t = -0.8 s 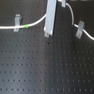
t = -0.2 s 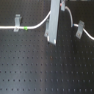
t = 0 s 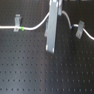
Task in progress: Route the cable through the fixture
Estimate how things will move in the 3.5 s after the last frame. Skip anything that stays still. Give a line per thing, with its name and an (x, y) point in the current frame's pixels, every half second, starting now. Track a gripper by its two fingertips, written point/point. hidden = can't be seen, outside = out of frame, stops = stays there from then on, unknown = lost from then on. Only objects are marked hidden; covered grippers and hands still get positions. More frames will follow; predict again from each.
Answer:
white cable with colored tape marks: (48, 23) (48, 24) (47, 25) (47, 26) (47, 26) (47, 26) (46, 26) (46, 26)
robot gripper: (60, 15)/(60, 13) (55, 15)/(55, 13) (51, 15)/(52, 14) (49, 18)/(50, 16) (48, 21)/(48, 19) (46, 21)/(47, 19) (44, 21)/(45, 19) (42, 21)/(43, 19)

